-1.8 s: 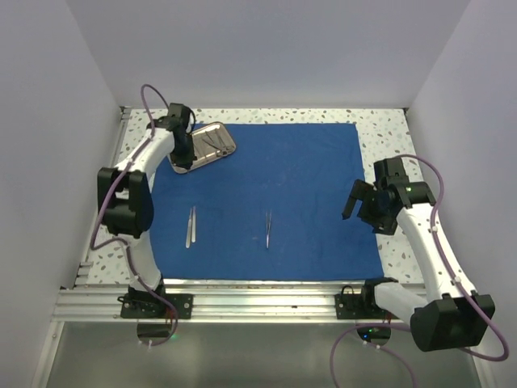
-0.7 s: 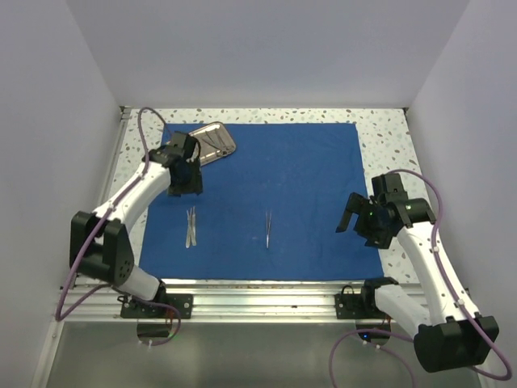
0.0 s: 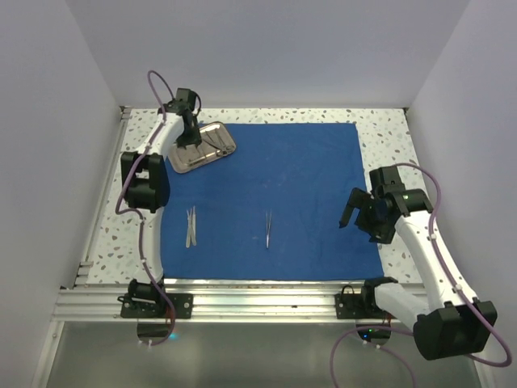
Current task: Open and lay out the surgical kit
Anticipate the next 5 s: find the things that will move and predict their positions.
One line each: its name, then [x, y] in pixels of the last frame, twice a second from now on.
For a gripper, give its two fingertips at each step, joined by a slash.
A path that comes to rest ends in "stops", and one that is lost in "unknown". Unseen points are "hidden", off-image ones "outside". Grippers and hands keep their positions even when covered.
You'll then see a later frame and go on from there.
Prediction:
steel tweezers: [195, 146] [194, 146] [193, 143] [216, 174] [244, 209] [256, 224] stops
steel tweezers: [202, 148] [202, 148] [202, 148] [202, 148] [202, 148] hidden [202, 148] [202, 148] [202, 148] [217, 164] [245, 218]
robot's left gripper: [187, 148]/[196, 146] [193, 148]/[198, 147] [195, 147]/[195, 147] [214, 157]/[214, 157] [246, 219]/[246, 219] [247, 215]/[263, 213] [196, 144]/[209, 139] [198, 147]/[209, 144] [202, 151]/[202, 151] [217, 169]/[217, 169] [245, 224]/[247, 224]
robot's right gripper: [342, 226]/[369, 239] [340, 221]/[367, 233] [340, 220]/[367, 232] [338, 217]/[365, 230] [335, 223]/[362, 236] [337, 227]/[365, 239] [341, 217]/[370, 229] [347, 216]/[376, 228] [346, 215]/[375, 227] [339, 212]/[367, 225] [333, 209]/[359, 222]

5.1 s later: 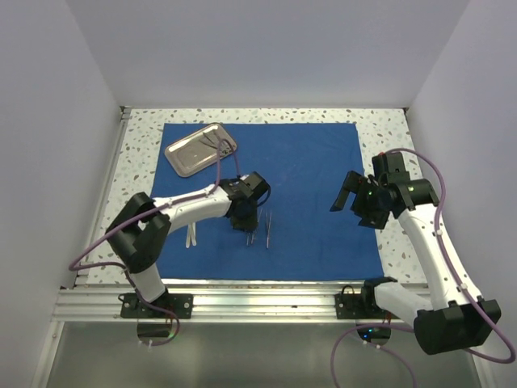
steel instrument tray: [201, 150] [201, 150] [202, 149] [205, 148] [210, 148] [229, 162] [231, 168] stops
ring-handled steel forceps: [222, 143] [222, 143] [223, 143] [225, 142] [230, 143] [250, 160] [254, 168] [254, 168] [254, 168] [254, 168] [254, 160]
steel surgical scissors: [217, 148] [217, 148] [217, 148] [218, 147] [223, 148] [242, 164] [245, 171] [245, 171] [245, 171] [250, 169] [251, 169]
slender ring-handled clamp: [216, 145] [216, 145] [216, 144] [218, 144] [223, 145] [243, 161] [247, 168] stops
robot's left gripper: [245, 228]/[252, 228] [193, 191]/[212, 184] [170, 176]/[182, 171] [178, 163]/[178, 163] [179, 164]/[179, 164] [196, 172]/[196, 172] [182, 164]/[206, 166] [176, 177]/[202, 175] [172, 185]/[199, 183] [172, 190]/[199, 188] [174, 190]/[200, 188]
robot's right gripper: [332, 209]/[359, 222] [318, 174]/[343, 186] [298, 145]/[323, 155] [292, 149]/[316, 158] [286, 151]/[309, 159] [283, 147]/[307, 155] [262, 148]/[284, 154] [243, 159]/[260, 163] [244, 171]/[257, 171] [252, 172]/[253, 172] [251, 162]/[252, 162]

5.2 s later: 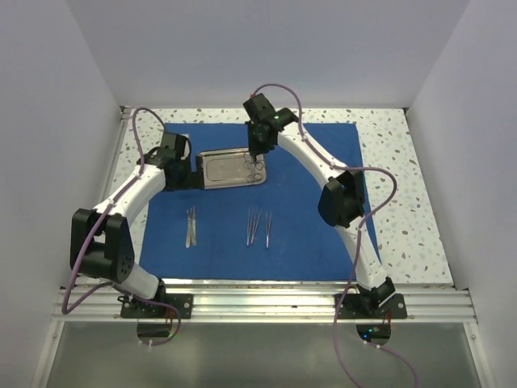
ring-handled steel forceps: [254, 157] [261, 167] [256, 168] stops
slender ring-handled clamp: [249, 168] [249, 168] [249, 168] [249, 168] [249, 168] [249, 168] [249, 168] [247, 168] [244, 167] [236, 168] [232, 168]
robot's right gripper: [254, 153]/[255, 153] [255, 164]/[256, 164] [251, 167]/[256, 167] [252, 167]/[259, 167] [252, 161]/[257, 161] [255, 168]/[259, 168] [253, 170]/[258, 170] [251, 173]/[255, 173] [251, 164]/[251, 164] [251, 146]/[270, 146] [240, 163]/[259, 162]

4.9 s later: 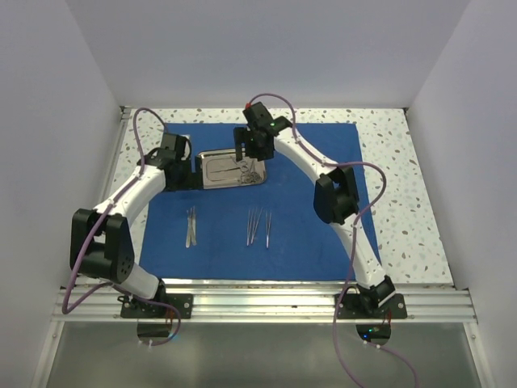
ring-handled steel forceps: [253, 168] [253, 168] [253, 168] [253, 168] [253, 168] [253, 168] [253, 168] [253, 168] [253, 166] [254, 154] [300, 195]
slender ring-handled clamp: [232, 168] [233, 168] [236, 168] [232, 171] [225, 174] [221, 175] stops
robot's left gripper: [176, 189]/[200, 188] [174, 192]/[198, 191] [169, 195]/[192, 192] [172, 196]/[194, 194] [173, 196]/[195, 194] [174, 194]/[195, 191] [173, 200]/[194, 197] stops
robot's right gripper: [238, 160]/[258, 159] [243, 163]/[258, 163] [252, 161]/[258, 161] [251, 163]/[254, 163] [244, 136]/[244, 136] [235, 147]/[255, 148] [249, 164]/[260, 164] [249, 175]/[253, 175] [250, 174]/[253, 174] [248, 155]/[252, 155] [299, 193]/[303, 193]

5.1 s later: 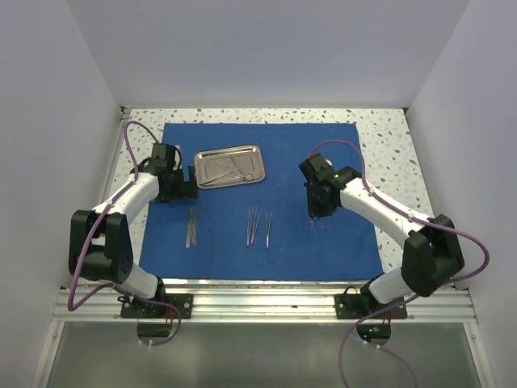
ring-handled steel forceps: [318, 213] [326, 234] stops
steel surgical scissors: [241, 169] [241, 169] [241, 169] [241, 169] [241, 169] [243, 169] [250, 171] [280, 169] [319, 207] [330, 235] [330, 236]
robot's left gripper: [170, 200]/[196, 196] [160, 178]/[187, 172] [170, 164]/[196, 159] [173, 175]/[197, 171] [175, 179]/[198, 176] [175, 184]/[197, 181] [177, 185]/[198, 183] [179, 186]/[199, 183] [184, 191]/[203, 188] [185, 189]/[204, 186] [181, 186]/[197, 184]
robot's right gripper: [313, 215]/[317, 215] [313, 233]/[341, 231] [258, 148]/[284, 148] [234, 170]/[254, 169] [235, 179]/[252, 175] [240, 179]/[252, 175] [247, 180]/[259, 176] [273, 177]/[287, 173] [321, 222]/[337, 221] [317, 231]/[344, 229] [243, 146]/[265, 145]

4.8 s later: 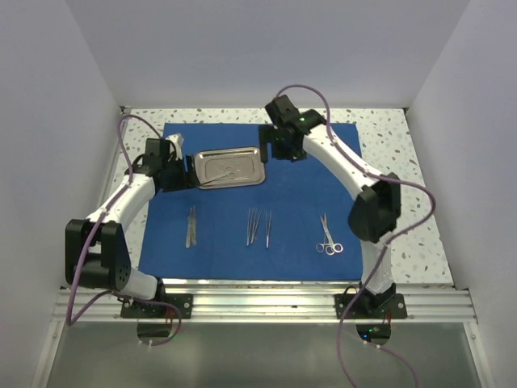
slender ring-handled clamp: [221, 175] [221, 175] [221, 175] [221, 175] [244, 177] [255, 177] [256, 177] [256, 177] [256, 177] [247, 177] [248, 175]
robot's left gripper: [182, 187]/[199, 184] [185, 181]/[198, 180] [182, 182]/[192, 182] [179, 183]/[189, 182] [178, 185]/[187, 184] [178, 186]/[186, 185] [177, 186]/[185, 185] [180, 187]/[188, 186] [181, 189]/[188, 188] stops
robot's right gripper: [266, 162]/[291, 160] [227, 159]/[244, 159] [207, 167]/[223, 167] [217, 175]/[231, 174] [248, 175]/[259, 175] [249, 149]/[263, 148] [254, 167]/[269, 164] [259, 172]/[274, 166] [256, 178]/[270, 171] [255, 178]/[260, 176] [258, 177]/[258, 177]

